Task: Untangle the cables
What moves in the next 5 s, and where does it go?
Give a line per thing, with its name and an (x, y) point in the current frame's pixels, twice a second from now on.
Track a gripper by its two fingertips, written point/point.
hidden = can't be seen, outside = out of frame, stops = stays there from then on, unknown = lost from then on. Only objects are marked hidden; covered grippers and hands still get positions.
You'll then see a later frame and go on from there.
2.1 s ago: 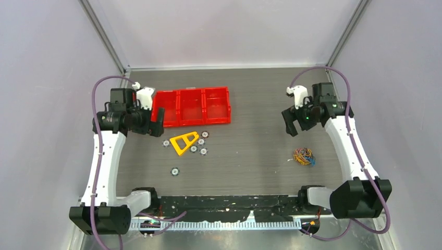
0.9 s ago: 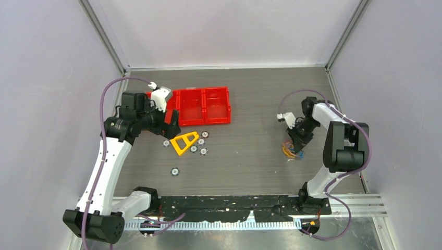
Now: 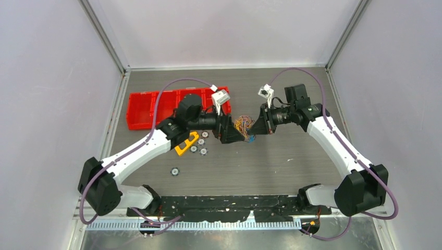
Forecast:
multicoloured cable bundle: (244, 127) (241, 123) (238, 116) (229, 121) (222, 128) (231, 137) (239, 134) (235, 130) (220, 138) (231, 141) (236, 138)
blue cable: (249, 137) (245, 131) (246, 120) (257, 114) (268, 119) (237, 168) stops
yellow cable: (241, 126) (237, 121) (233, 116) (223, 122) (215, 129) (226, 132) (232, 127) (227, 127) (209, 137) (224, 136) (227, 130)
yellow cable: (242, 126) (238, 122) (234, 117) (224, 122) (217, 129) (228, 133) (234, 127) (230, 126) (211, 137) (227, 137) (231, 130)
thin black cable: (246, 128) (243, 124) (242, 117) (250, 117) (258, 124) (238, 147) (247, 146) (240, 142) (216, 151) (223, 151) (228, 145)
robot's left gripper: (236, 127)/(244, 137) (238, 128)/(239, 128) (238, 123)/(238, 123) (217, 130)/(217, 131) (203, 135)/(204, 135) (224, 137)/(224, 138) (231, 133)/(231, 134) (216, 133)/(217, 134) (199, 142)/(199, 142) (216, 137)/(217, 137) (217, 130)/(217, 131)
robot's right gripper: (249, 133)/(249, 132) (245, 134)/(250, 128) (243, 127)/(244, 126) (269, 117)/(269, 117) (285, 122)/(286, 121) (260, 137)/(268, 126) (234, 126)/(236, 122) (256, 112)/(256, 111) (284, 104)/(285, 103) (246, 127)/(253, 115) (232, 127)/(232, 127)

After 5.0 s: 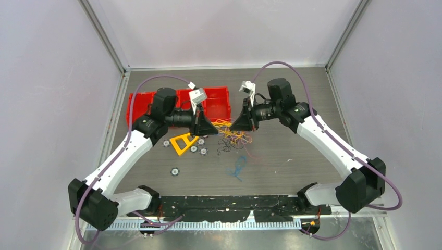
multicoloured cable bundle: (236, 138) (232, 126) (275, 112) (268, 125) (246, 135) (257, 126) (303, 126) (301, 129) (280, 134) (273, 138) (272, 138)
yellow cable: (228, 130) (226, 122) (271, 108) (260, 121) (239, 133) (228, 127) (198, 143) (164, 139) (150, 104) (138, 92) (142, 106)
yellow cable: (231, 131) (232, 122) (274, 108) (263, 120) (243, 131) (255, 118) (301, 116) (294, 124) (274, 131) (266, 134) (264, 135)
thin black cable: (229, 145) (224, 132) (272, 121) (270, 136) (240, 150) (246, 139) (299, 129) (300, 135) (282, 140) (275, 143) (274, 144)
robot's left gripper: (217, 130)/(217, 131) (199, 129)/(200, 130) (189, 139)/(190, 139) (205, 127)/(212, 144) (231, 131)/(232, 133) (200, 131)/(200, 132) (162, 141)/(163, 141) (159, 127)/(159, 127) (138, 82)/(138, 82) (119, 66)/(119, 66) (130, 92)/(131, 92)
robot's right gripper: (232, 128)/(232, 127) (250, 116)/(250, 116) (283, 95)/(283, 95) (266, 105)/(266, 104) (246, 118)/(246, 118) (283, 98)/(283, 98) (312, 102)/(313, 101) (300, 110)/(300, 110) (278, 119)/(278, 118) (273, 121)/(273, 120) (271, 121)/(272, 121)

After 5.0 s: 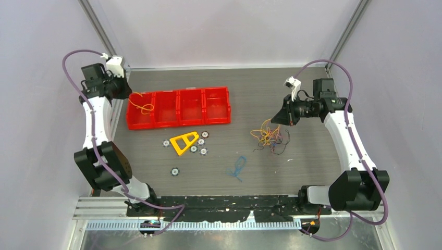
multicoloured cable bundle: (273, 138) (266, 139) (250, 144) (245, 145) (250, 135) (282, 132) (296, 139) (300, 141) stops
yellow cable: (142, 105) (143, 114) hidden (143, 114) stops
yellow cable: (265, 135) (257, 135) (245, 139) (240, 140) (225, 128) (197, 130) (159, 115) (133, 93) (125, 83) (132, 97) (143, 108)
thin black cable: (275, 144) (268, 144) (247, 152) (238, 155) (242, 142) (273, 135) (288, 139) stops
robot's left gripper: (131, 91)/(131, 91) (130, 88)/(145, 92) (216, 122)/(220, 136) (232, 138)/(234, 145) (196, 126)/(196, 126) (144, 132)/(145, 132) (133, 118)/(133, 119) (105, 72)/(105, 72) (88, 53)/(89, 53) (110, 85)/(110, 85) (131, 97)/(132, 97)
robot's right gripper: (272, 121)/(272, 120) (261, 122)/(262, 122) (251, 126)/(251, 125) (248, 127)/(248, 127) (277, 112)/(277, 112) (308, 116)/(309, 116) (307, 122)/(307, 122) (301, 124)/(302, 123) (297, 124)/(297, 123) stops

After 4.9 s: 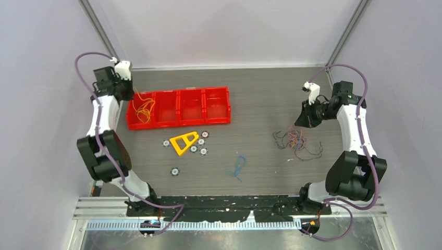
multicoloured cable bundle: (298, 142) (298, 142) (283, 144) (261, 155) (263, 159) (264, 159) (268, 154) (275, 148) (274, 148) (267, 148) (258, 148)
blue cable: (238, 168) (238, 168) (238, 168) (240, 168) (242, 168) (242, 169) (234, 161) (196, 117) (193, 109) (176, 113) (168, 113)
thin black cable: (289, 142) (289, 142) (274, 145) (244, 157) (246, 158) (250, 159) (255, 156) (261, 149) (257, 151) (250, 152) (241, 154)
robot's left gripper: (132, 93)/(133, 93) (130, 104)/(131, 104) (125, 90)/(144, 97) (189, 116)/(198, 131) (224, 153)/(229, 160) (235, 168)/(239, 180) (229, 162)/(229, 163) (188, 127)/(189, 127) (187, 107)/(187, 108) (163, 106)/(167, 108) (207, 116)/(213, 131)
robot's right gripper: (296, 124)/(296, 124) (295, 125)/(295, 125) (275, 126)/(276, 126) (270, 133)/(272, 131) (272, 149)/(281, 142) (268, 158)/(278, 152) (275, 155)/(278, 153) (284, 153)/(284, 153) (282, 149)/(282, 149) (276, 147)/(276, 146) (265, 147)/(265, 146)

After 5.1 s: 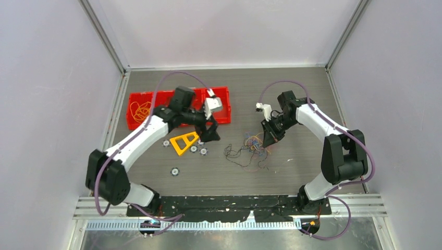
multicoloured cable bundle: (256, 148) (256, 148) (258, 143) (257, 137) (264, 138) (266, 137) (273, 138) (281, 142) stops
thin black cable: (240, 154) (240, 153) (232, 138) (206, 117) (186, 101) (169, 82) (136, 69) (92, 59) (102, 55) (127, 54) (146, 52)
robot's left gripper: (215, 122)/(220, 138) (237, 145)/(237, 156) (207, 130)/(207, 131) (156, 91)/(156, 91) (134, 73)/(135, 73) (99, 36)/(100, 36) (65, 11)/(66, 11) (38, 15)/(39, 15) (73, 29)/(74, 29) (91, 17)/(91, 17) (121, 19)/(122, 19)
robot's right gripper: (264, 146)/(264, 146) (262, 145)/(263, 145) (271, 144)/(271, 143) (286, 145)/(286, 145) (301, 147)/(301, 147) (303, 147)/(303, 147) (303, 147)/(304, 147) (310, 148)/(310, 148) (312, 147)/(312, 147) (306, 148)/(307, 147) (299, 150)/(307, 144)

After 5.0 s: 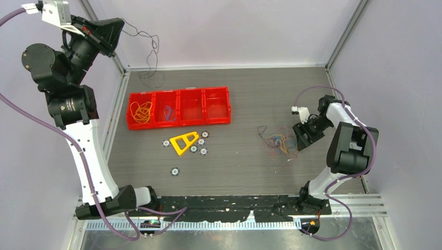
thin black cable: (146, 52) (166, 54) (186, 76) (184, 51) (193, 84) (193, 101) (190, 108) (189, 114) stops
robot's left gripper: (122, 19)/(122, 19) (146, 24)/(147, 25) (173, 51)/(174, 51) (168, 20)/(169, 20) (181, 52)/(181, 52) (181, 83)/(181, 83) (169, 104)/(169, 104) (172, 127)/(172, 127) (176, 105)/(177, 105) (184, 99)/(185, 99) (187, 92)/(191, 94)

